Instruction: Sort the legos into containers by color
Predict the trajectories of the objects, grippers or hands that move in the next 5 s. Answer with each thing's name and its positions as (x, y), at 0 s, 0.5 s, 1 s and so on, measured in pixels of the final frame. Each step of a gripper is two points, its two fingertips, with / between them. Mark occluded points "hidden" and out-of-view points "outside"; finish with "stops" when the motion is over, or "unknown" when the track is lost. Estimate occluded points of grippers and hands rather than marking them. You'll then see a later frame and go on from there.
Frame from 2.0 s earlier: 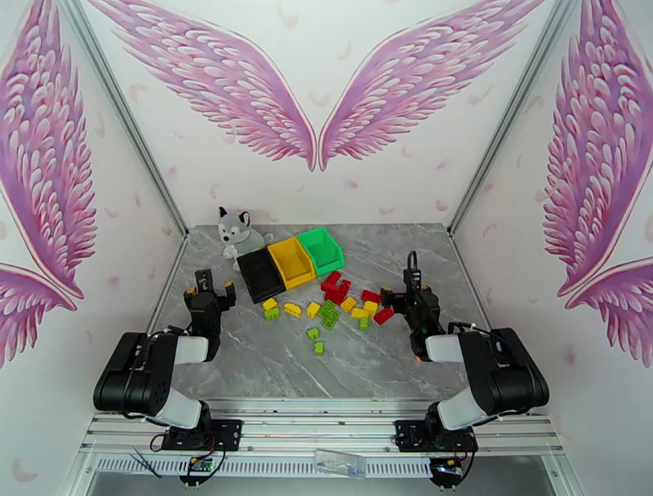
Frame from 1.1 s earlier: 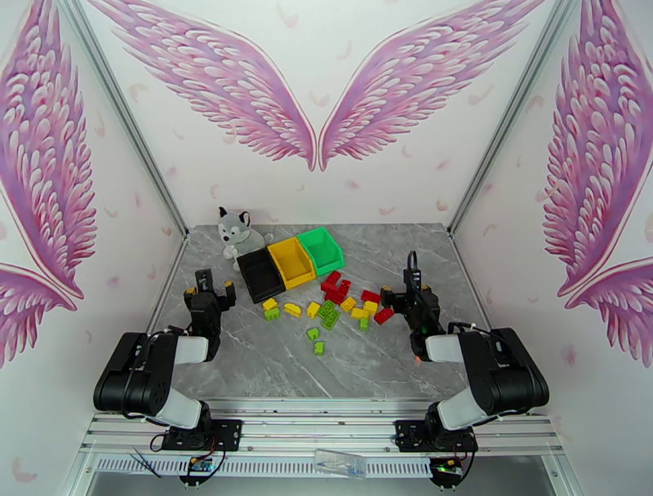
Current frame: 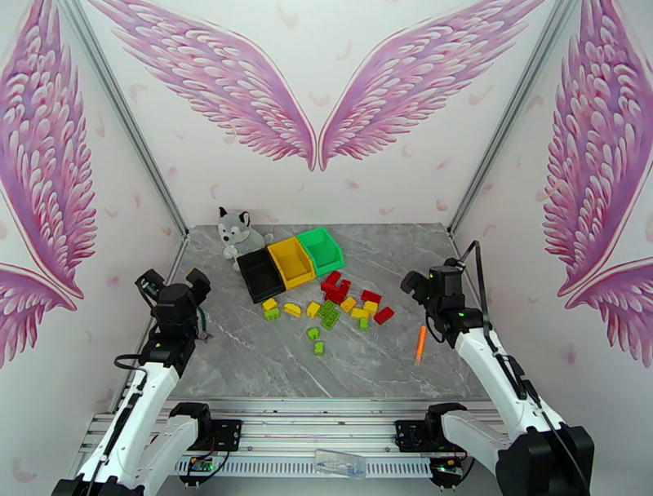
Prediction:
green lego brick: (272, 314) hidden hidden (272, 314) (272, 312) (272, 310) (271, 307) (258, 276) hidden (262, 273) (262, 273)
left gripper: (160, 289)/(192, 271) (199, 306)/(229, 291) (242, 324)/(269, 311) (260, 321)/(283, 312) (263, 317)/(283, 309) (264, 313)/(281, 307) (264, 309)/(279, 304) (249, 281)/(267, 275) (245, 287)/(271, 279) (269, 317)/(298, 310) (295, 334)/(322, 330)
right gripper: (410, 289)/(439, 293) (372, 304)/(402, 307) (331, 319)/(362, 323) (325, 322)/(357, 325) (323, 318)/(355, 321) (320, 314)/(353, 317) (317, 310)/(350, 313) (311, 306)/(342, 309) (315, 312)/(345, 314) (330, 331)/(361, 333) (345, 342)/(378, 348)

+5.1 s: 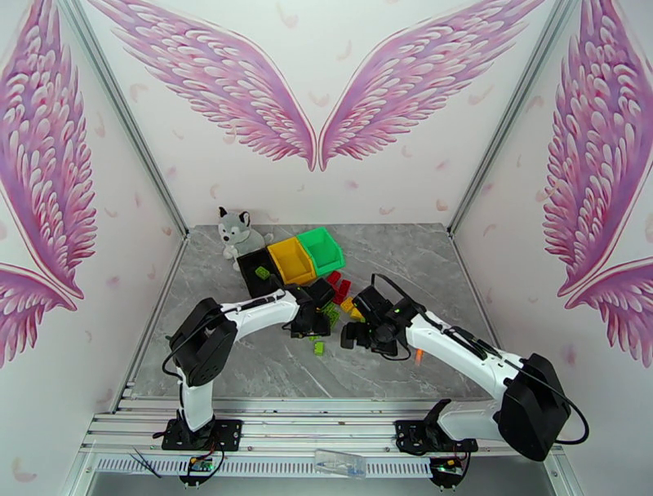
small green lego brick: (313, 334) (314, 334) (314, 334) (288, 309) (261, 285) (256, 283) (256, 283) (256, 283) (256, 283) (256, 283) hidden
small green lego brick: (319, 348) (319, 348) (319, 348) (319, 348) (319, 348) (319, 348) (319, 348) (319, 348) (319, 349) (319, 349) (291, 318)
left gripper: (300, 336)/(326, 333) (304, 335)/(323, 333) (308, 334)/(320, 333) (279, 308)/(295, 304) (250, 282)/(269, 276) (254, 291)/(282, 285) (292, 322)/(322, 320) (303, 336)/(332, 337) (307, 346)/(333, 350) (312, 348)/(327, 350) (285, 318)/(297, 318)
right gripper: (348, 344)/(381, 350) (344, 340)/(375, 345) (340, 337)/(370, 341) (326, 324)/(357, 328) (312, 312)/(343, 315) (324, 323)/(355, 327) (351, 338)/(381, 345) (359, 345)/(389, 355) (364, 350)/(394, 361) (359, 345)/(388, 357) (335, 324)/(363, 332)

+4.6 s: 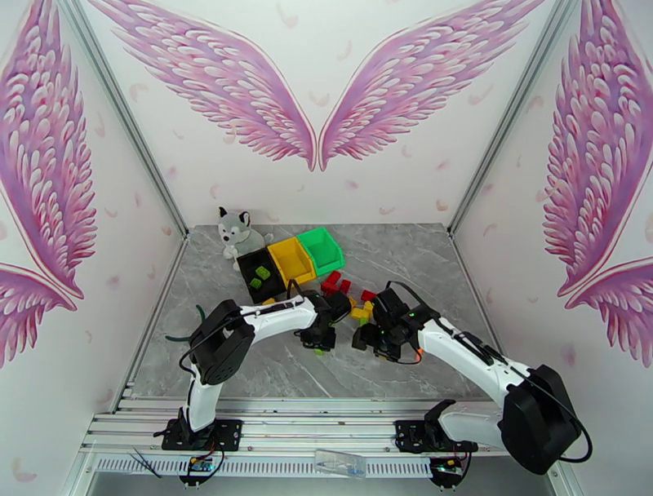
small green lego brick: (319, 349) (284, 310) (269, 288) hidden hidden (265, 287) (265, 287) (265, 287) hidden (265, 287) (265, 287)
long green lego brick: hidden (329, 320) (329, 320) (329, 320) hidden hidden (328, 322) (326, 326) hidden (263, 276) (264, 279)
left gripper: (313, 348)/(325, 350) (278, 311)/(290, 310) (253, 284)/(271, 280) (266, 286)/(291, 285) (291, 307)/(317, 311) (309, 325)/(333, 333) (320, 321)/(335, 326) (315, 319)/(328, 323) (285, 288)/(298, 291) (254, 272)/(272, 275) (268, 282)/(294, 286)
right gripper: (358, 344)/(387, 356) (329, 318)/(357, 326) (319, 305)/(347, 311) (335, 309)/(359, 317) (354, 317)/(377, 329) (365, 323)/(392, 337) (365, 320)/(391, 335) (360, 314)/(385, 327) (342, 300)/(366, 310) (331, 294)/(354, 303) (344, 303)/(367, 313)

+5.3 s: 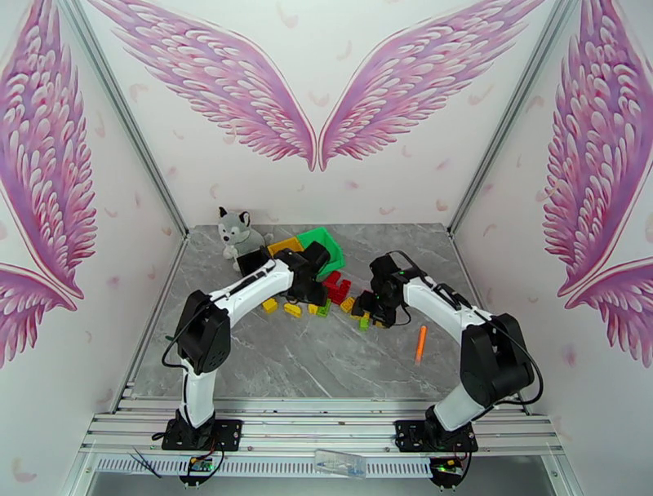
long green lego brick: (323, 307) hidden (322, 308) (317, 308) (301, 302) (276, 286) (266, 279) hidden hidden hidden (267, 278)
small green lego brick: (363, 324) (363, 324) (363, 324) (363, 324) (363, 324) (363, 324) (363, 324) (363, 324) (363, 324) (348, 313) (317, 287)
left gripper: (292, 299)/(319, 303) (301, 312)/(327, 318) (311, 311)/(329, 316) (310, 307)/(323, 310) (291, 300)/(306, 302) (257, 282)/(279, 281) (257, 275)/(283, 276) (285, 289)/(312, 290) (287, 298)/(315, 295) (271, 294)/(299, 286) (246, 291)/(272, 279)
right gripper: (357, 313)/(380, 324) (362, 316)/(385, 327) (363, 317)/(387, 329) (356, 315)/(380, 327) (344, 309)/(368, 320) (333, 302)/(358, 312) (340, 305)/(365, 314) (350, 315)/(375, 325) (352, 321)/(376, 328) (343, 311)/(356, 315) (314, 283)/(325, 289)

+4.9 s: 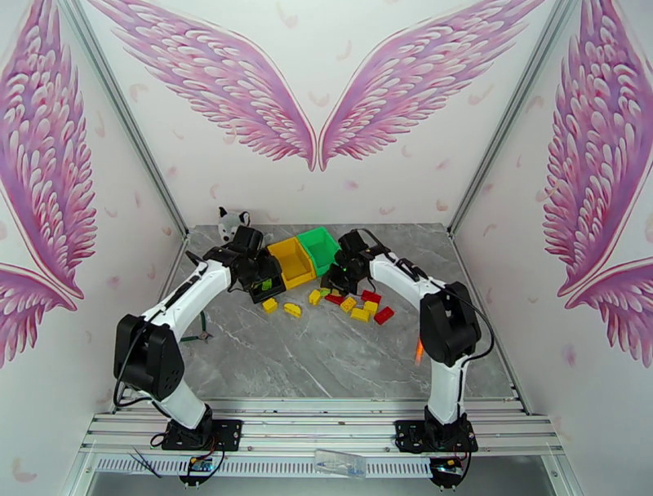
small green lego brick: (324, 291) (289, 270) (261, 265) (260, 263) (260, 263) (260, 263) (260, 263) (260, 263) hidden hidden hidden
long yellow lego brick: (293, 309) (293, 309) (293, 309) (293, 309) (293, 309) (292, 310) (292, 310) (296, 299) (299, 264) (291, 264) (287, 263)
left gripper: (250, 287)/(276, 276) (231, 309)/(256, 295) (221, 319)/(248, 300) (230, 319)/(254, 302) (240, 316)/(263, 296) (235, 319)/(254, 296) (230, 321)/(245, 296) (252, 303)/(269, 277) (259, 275)/(274, 251) (259, 290)/(280, 273) (259, 301)/(282, 291)
right gripper: (321, 287)/(333, 293) (287, 265)/(294, 273) (259, 256)/(273, 271) (276, 260)/(293, 276) (294, 296)/(315, 293) (290, 303)/(307, 300) (287, 310)/(298, 306) (292, 299)/(303, 296) (297, 259)/(305, 266) (301, 260)/(317, 269) (309, 268)/(331, 278)

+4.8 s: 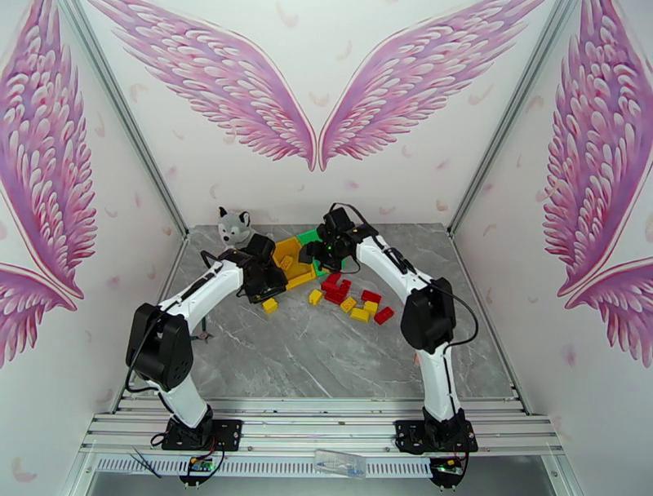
small yellow lego brick: (269, 304) (270, 305) (274, 297) (280, 283) (286, 270) (295, 269) hidden hidden hidden hidden hidden
left gripper: (258, 299)/(284, 287) (261, 305)/(281, 298) (266, 299)/(283, 294) (273, 285)/(288, 280) (279, 271)/(293, 266) (279, 266)/(297, 259) (286, 279)/(309, 276) (299, 298)/(323, 300) (302, 300)/(323, 302) (307, 299)/(320, 301) (302, 297)/(314, 299)
right gripper: (304, 260)/(324, 270) (316, 281)/(340, 289) (321, 288)/(347, 296) (322, 288)/(348, 295) (323, 287)/(349, 295) (325, 290)/(351, 297) (333, 301)/(359, 309) (343, 314)/(370, 323) (346, 316)/(374, 325) (343, 310)/(371, 319) (335, 297)/(362, 306)

